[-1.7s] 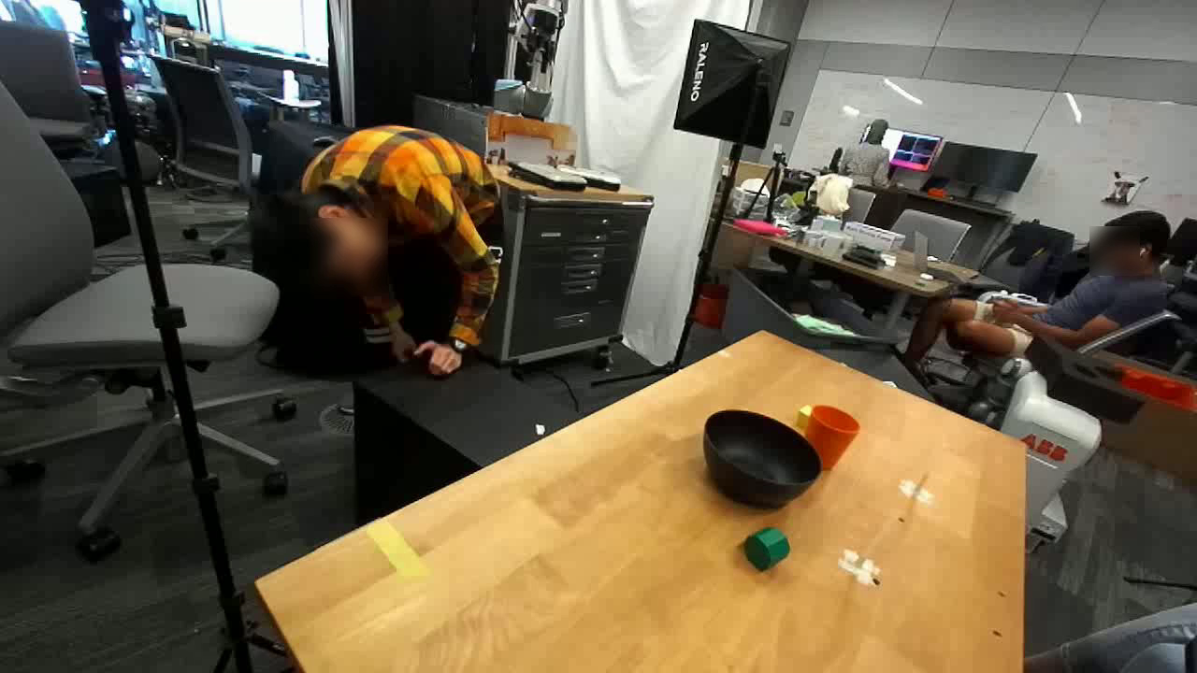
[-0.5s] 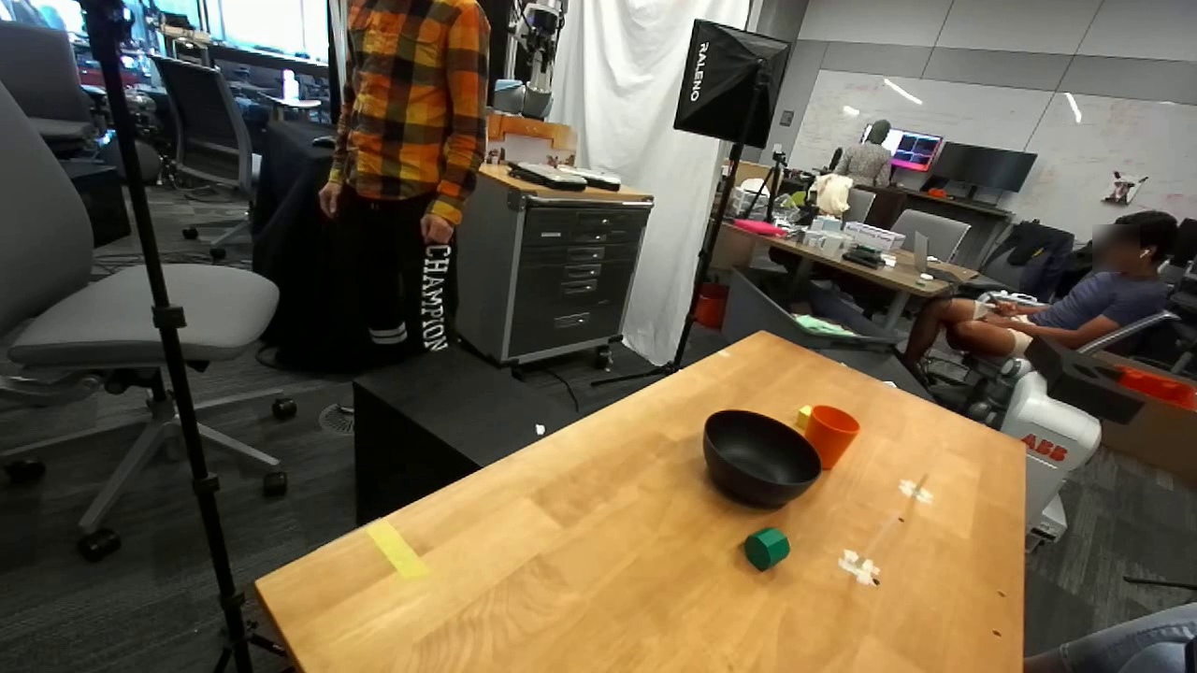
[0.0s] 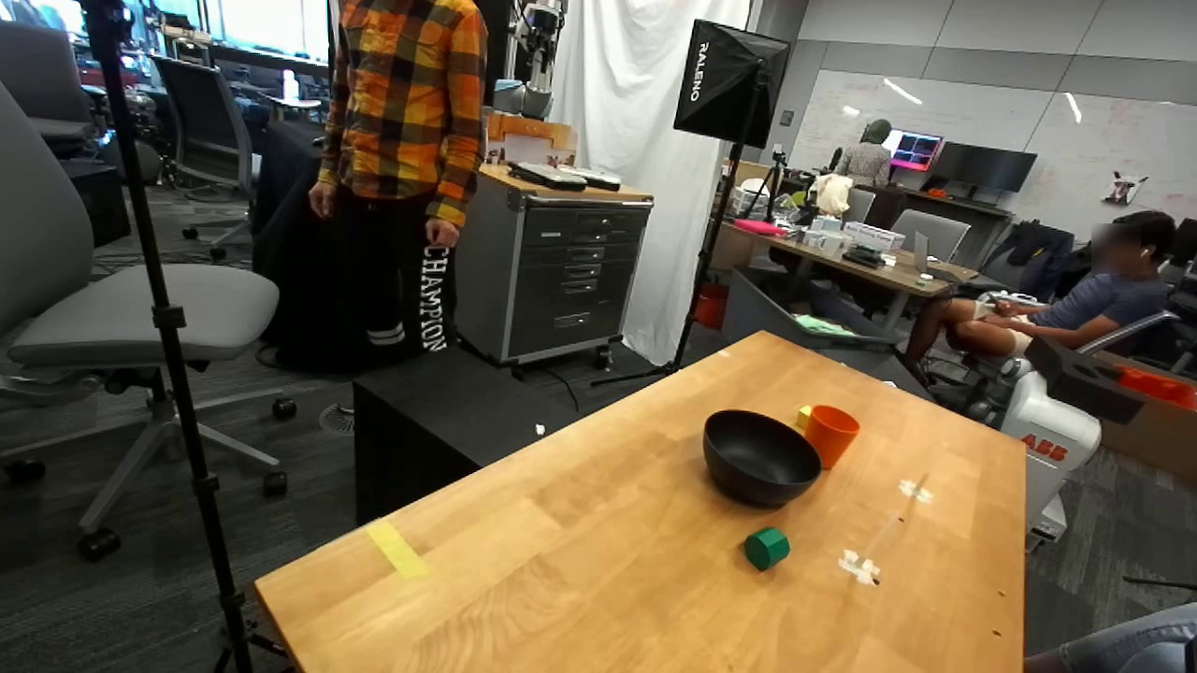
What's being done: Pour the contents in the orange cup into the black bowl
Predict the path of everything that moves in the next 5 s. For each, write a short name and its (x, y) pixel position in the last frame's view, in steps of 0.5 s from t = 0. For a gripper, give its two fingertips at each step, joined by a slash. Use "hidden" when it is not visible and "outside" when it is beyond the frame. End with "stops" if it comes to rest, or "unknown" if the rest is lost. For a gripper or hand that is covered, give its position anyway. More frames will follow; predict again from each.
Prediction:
gripper: outside (1122, 248)/(1068, 223) (1038, 295)/(983, 273) (982, 321)/(928, 298) (947, 354)/(895, 334) (921, 378)/(872, 359) (903, 407)/(855, 390) (891, 421)/(843, 405) (884, 431)/(837, 416) (876, 436)/(834, 423) (858, 439)/(842, 434)

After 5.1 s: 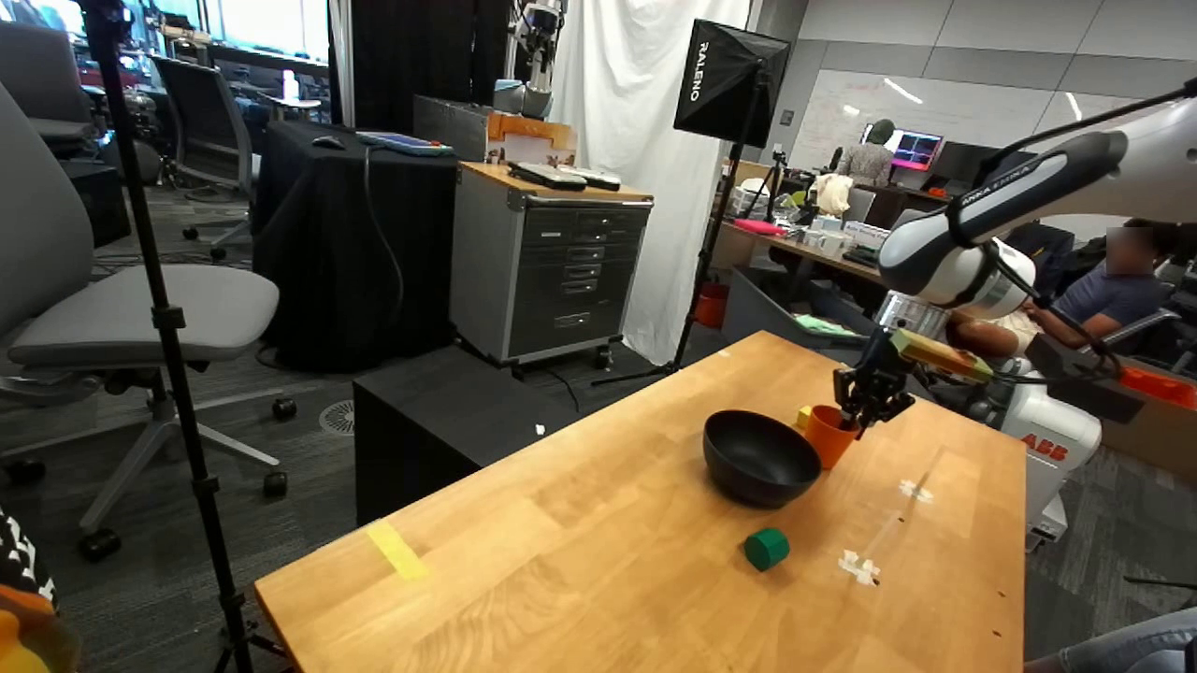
orange cup: (830, 437) (813, 426) (796, 414) (783, 404) (791, 394) (798, 393) (784, 403) (788, 394) (798, 383) (808, 377) (814, 374)
gripper: (856, 438)/(844, 435) (846, 436)/(844, 436) (821, 416)/(819, 415) (800, 414)/(797, 413) (817, 397)/(814, 396) (823, 395)/(820, 395) (802, 405)/(798, 405) (810, 398)/(807, 398) (816, 384)/(813, 384) (829, 378)/(825, 378) (834, 373)/(830, 373)

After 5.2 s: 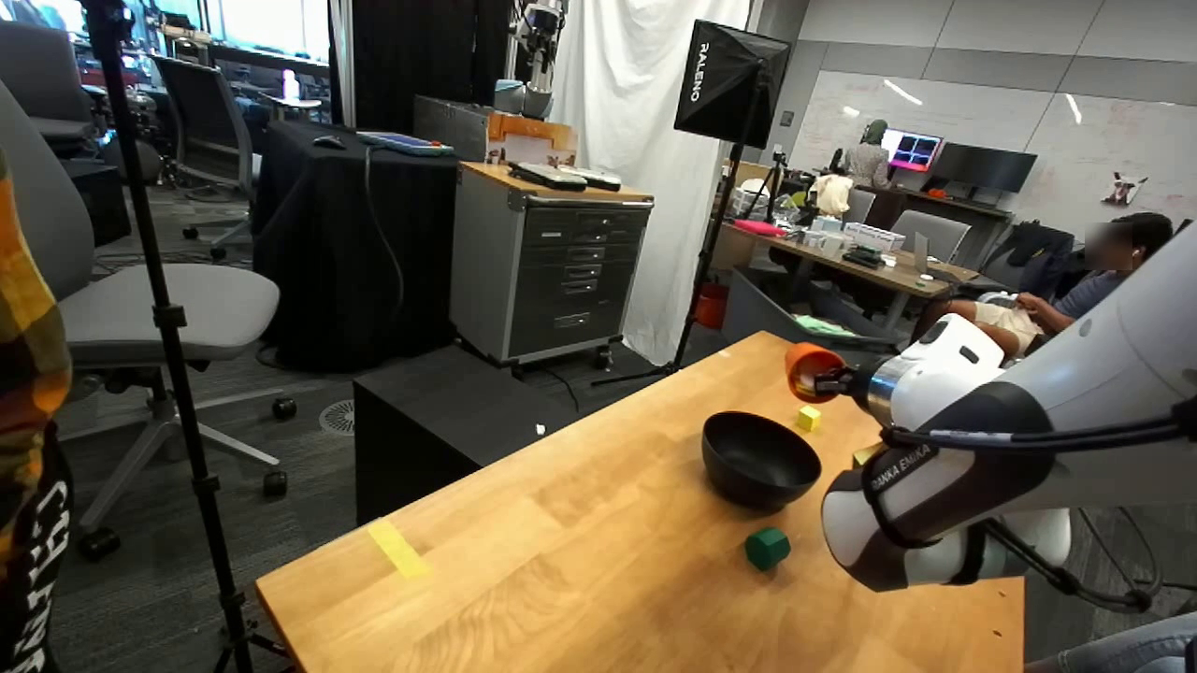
orange cup: (816, 372) (822, 367) (821, 363) (819, 357) (818, 347) (816, 337) (816, 329) (819, 325) (821, 322) (821, 335) (821, 349)
yellow and white chips: (806, 381) (811, 378) (810, 375) (802, 382) (786, 408) (769, 433) (758, 452) (756, 460) stops
gripper: (835, 371)/(832, 371) (842, 365)/(838, 366) (842, 360)/(839, 361) (838, 356)/(835, 357) (838, 344)/(835, 344) (838, 336)/(834, 337) (843, 326)/(840, 327) (846, 322)/(842, 323) (845, 321)/(841, 322) (844, 325)/(841, 326) (843, 348)/(840, 349)

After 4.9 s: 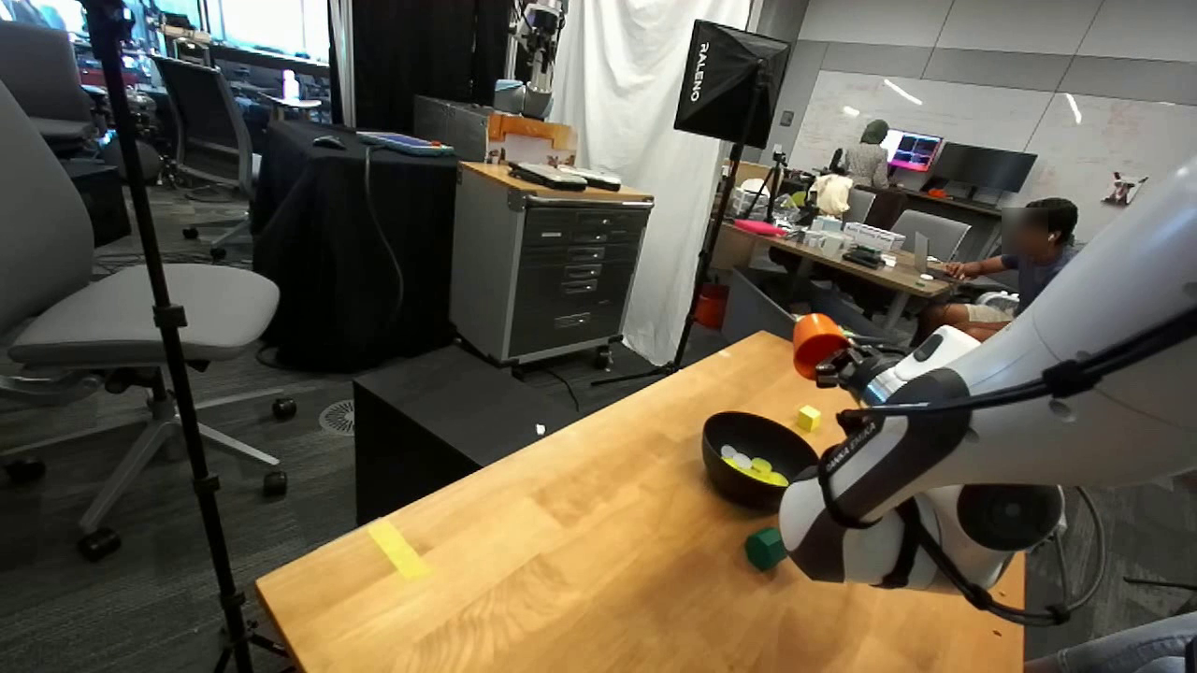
orange cup: (821, 346) (817, 365) (814, 356) (817, 326) (817, 315) (817, 314) (817, 346) (831, 358) (870, 394) (910, 431) (934, 458)
gripper: (844, 345)/(840, 346) (840, 369)/(836, 369) (835, 360)/(831, 359) (833, 327)/(829, 326) (836, 310)/(833, 308) (838, 326)/(835, 325) (843, 356)/(840, 355) (859, 368)/(856, 366) (889, 390)/(886, 388) (942, 434)/(938, 432) (970, 467)/(966, 465)

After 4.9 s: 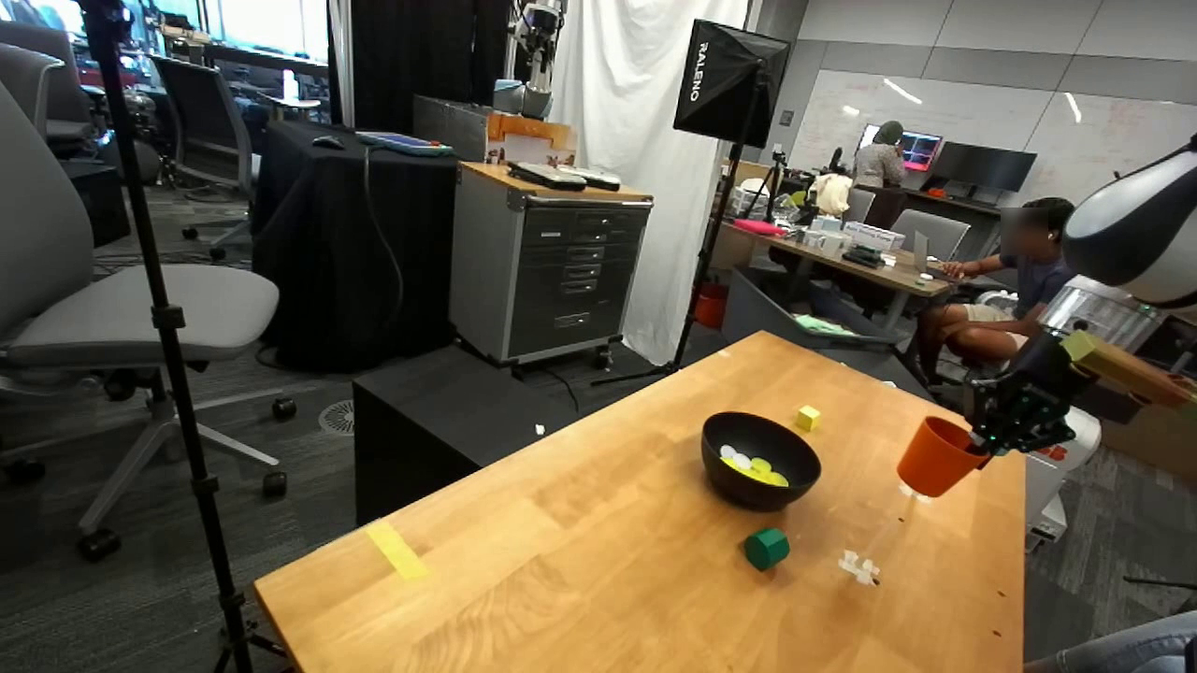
orange cup: (939, 458) (921, 458) (903, 462) (893, 469) (883, 471) stops
gripper: (972, 465)/(968, 463) (953, 466)/(949, 464) (936, 467)/(932, 465) (923, 474)/(920, 472) (913, 477)/(910, 475) (910, 477)/(902, 473) (927, 480)/(884, 459) (936, 476)/(879, 449) (942, 455)/(887, 426) (966, 460)/(914, 430) (1027, 491)/(989, 463)

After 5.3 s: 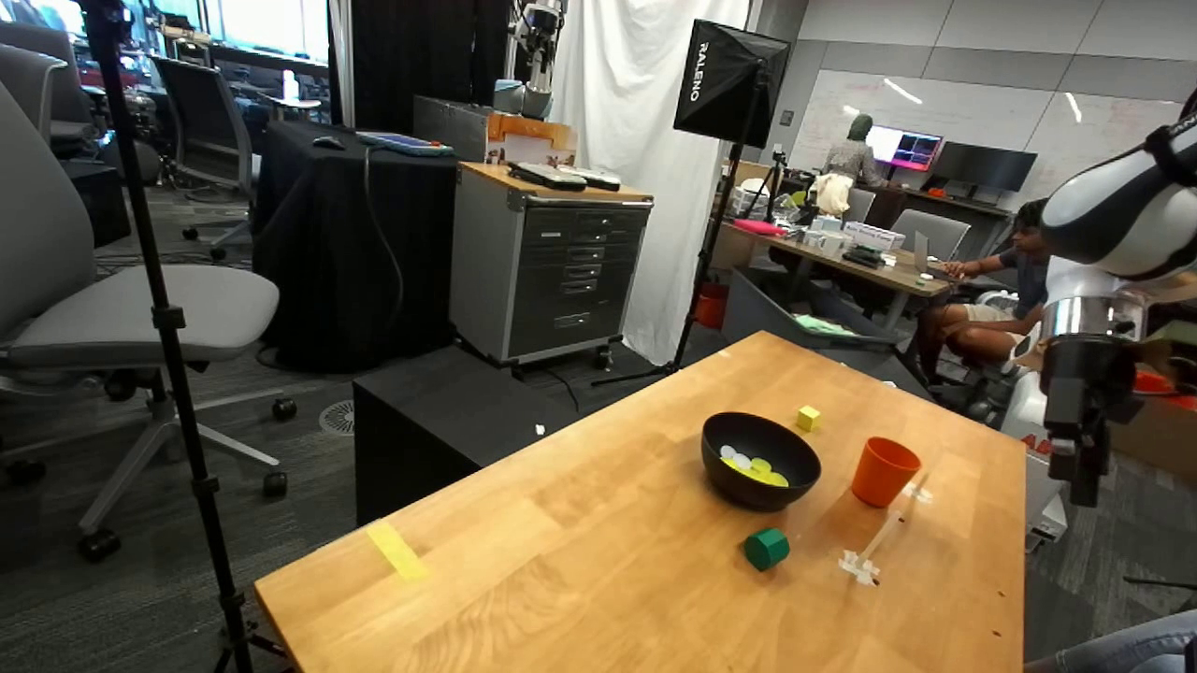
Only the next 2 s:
gripper: (1085, 504)/(1067, 482) (1107, 498)/(1105, 481) (1065, 461)/(1063, 447) stops

